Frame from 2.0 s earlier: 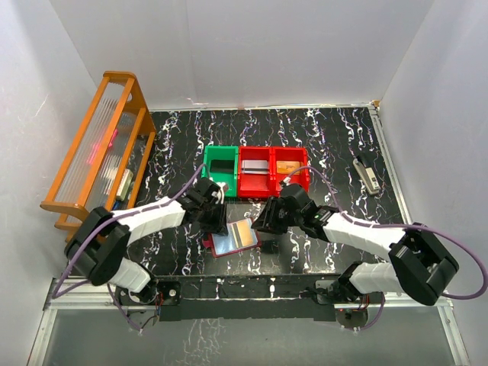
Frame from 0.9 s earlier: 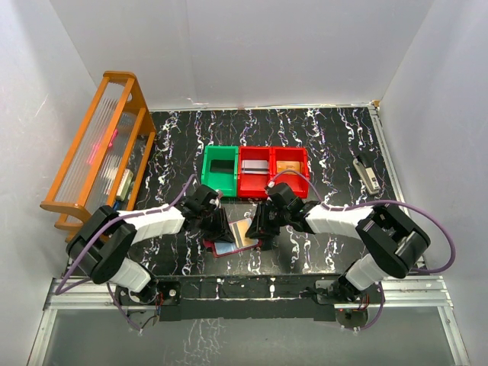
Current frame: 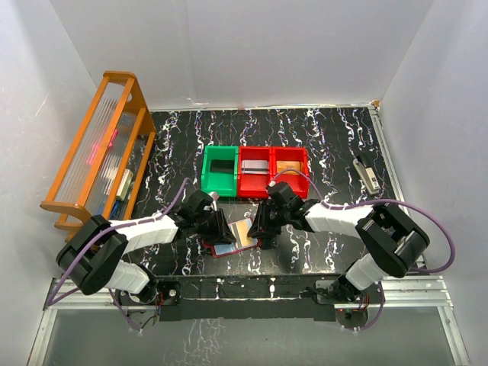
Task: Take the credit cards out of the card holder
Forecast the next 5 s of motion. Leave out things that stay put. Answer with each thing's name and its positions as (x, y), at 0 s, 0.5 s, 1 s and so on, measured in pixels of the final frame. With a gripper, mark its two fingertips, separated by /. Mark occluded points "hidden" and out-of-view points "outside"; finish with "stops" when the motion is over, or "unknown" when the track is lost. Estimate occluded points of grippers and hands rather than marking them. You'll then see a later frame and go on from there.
red card holder: (234, 238) (234, 238) (234, 238) (233, 238) (232, 238) (229, 240) (226, 243) (225, 249) (224, 250) (227, 249) (231, 245)
gold card with black stripe: (243, 234) (243, 234) (243, 234) (242, 235) (240, 235) (238, 236) (235, 239) (234, 244) (232, 246) (235, 246) (240, 242)
robot's left gripper: (231, 242)/(235, 241) (231, 242)/(234, 241) (232, 242)/(236, 241) (234, 242)/(235, 242) (236, 242)/(236, 242) (234, 242)/(234, 242) (232, 246)/(232, 246) (230, 252)/(230, 252) (225, 256)/(225, 256) (228, 253)/(228, 253) (234, 249)/(234, 249)
robot's right gripper: (249, 234)/(252, 235) (247, 233)/(249, 234) (245, 237)/(247, 238) (244, 239)/(246, 240) (241, 240)/(243, 241) (243, 238)/(246, 239) (243, 239)/(246, 240) (243, 241)/(245, 242) (243, 242)/(244, 243) (239, 239)/(241, 240) (242, 239)/(246, 240)

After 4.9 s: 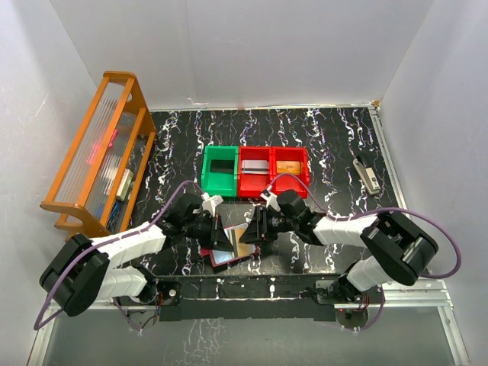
red card holder: (231, 245) (233, 244) (233, 245) (236, 245) (238, 246) stops
robot's right gripper: (241, 239)/(245, 240) (244, 239)/(248, 240) (247, 242)/(251, 243) (250, 246)/(250, 246) (253, 245)/(253, 245) (252, 239)/(255, 241) (249, 238)/(253, 239) (244, 240)/(248, 242) (247, 244)/(250, 245) stops

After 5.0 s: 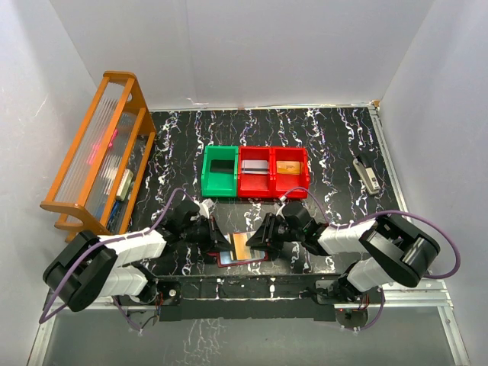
gold card with black stripe: (240, 247) (239, 246) (239, 246) (233, 241) (229, 232) (232, 220) (240, 212) (249, 213) stops
robot's left gripper: (233, 249)/(233, 249) (233, 248)/(233, 248) (235, 246)/(237, 245) (231, 242)/(231, 242) (227, 232)/(227, 232) (230, 221)/(230, 221) (237, 212)/(237, 212) (245, 214)/(245, 214) stops
robot's right gripper: (248, 244)/(251, 246) (240, 238)/(243, 239) (244, 244)/(247, 246) (246, 239)/(251, 241) (256, 223)/(269, 228) (277, 207)/(287, 215) (272, 204)/(276, 206) (259, 209)/(260, 208) (254, 216)/(254, 215) stops

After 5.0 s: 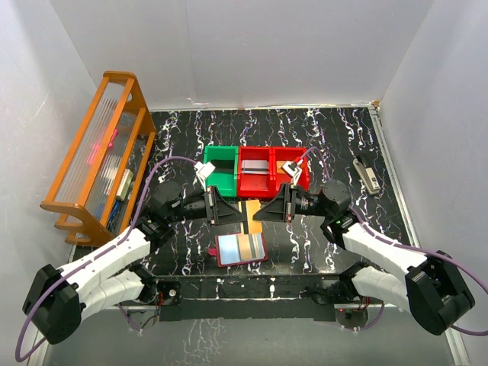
gold card with black stripe: (250, 217) (251, 217) (254, 212) (260, 199) (269, 188) (266, 189) (276, 178) (285, 169) (286, 169) (287, 168) hidden
robot's left gripper: (246, 217)/(246, 217) (247, 217)/(247, 217) (244, 218)/(246, 218) (205, 207)/(225, 204) (172, 202)/(197, 197) (170, 200)/(194, 199) (173, 205)/(196, 206) (174, 206)/(198, 207) (175, 206)/(199, 208) stops
robot's right gripper: (253, 216)/(253, 216) (253, 218)/(253, 218) (253, 216)/(253, 216) (263, 199)/(263, 199) (271, 189)/(271, 189) (267, 189)/(267, 189) (288, 164)/(288, 164) (288, 162)/(288, 162) (289, 161)/(289, 161) (287, 161)/(287, 161) (287, 165)/(287, 163)

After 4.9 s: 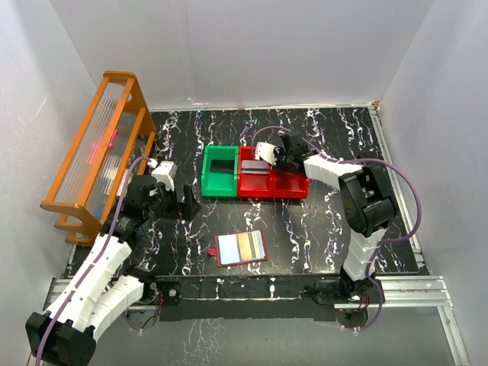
robot's left gripper: (178, 203)/(200, 207) (179, 204)/(201, 207) (178, 204)/(200, 207) (176, 204)/(199, 207) (177, 204)/(200, 207) (188, 206)/(208, 201) (217, 237)/(236, 233) (219, 249)/(237, 243) (221, 253)/(232, 250) (222, 254)/(227, 253) (221, 254)/(226, 253)
robot's right gripper: (287, 163)/(287, 162) (289, 168)/(290, 163) (288, 170)/(292, 160) (287, 170)/(291, 159) (281, 153)/(305, 147) (262, 217)/(274, 223) (252, 241)/(259, 244) (251, 242)/(257, 245) stops

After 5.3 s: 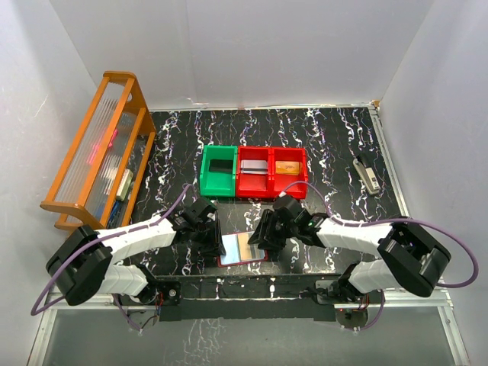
robot's left gripper: (222, 254)/(225, 254) (224, 254)/(227, 254) (225, 254)/(227, 254) (223, 253)/(226, 252) (211, 246)/(217, 244) (217, 242)/(228, 240) (226, 245)/(238, 242) (226, 248)/(232, 246) (226, 253)/(229, 252) (225, 254)/(226, 254) (225, 254)/(225, 254)
robot's right gripper: (250, 243)/(257, 246) (248, 243)/(255, 245) (246, 243)/(253, 244) (238, 241)/(244, 243) (224, 243)/(233, 246) (233, 238)/(244, 241) (238, 247)/(247, 250) (237, 250)/(241, 252) stops

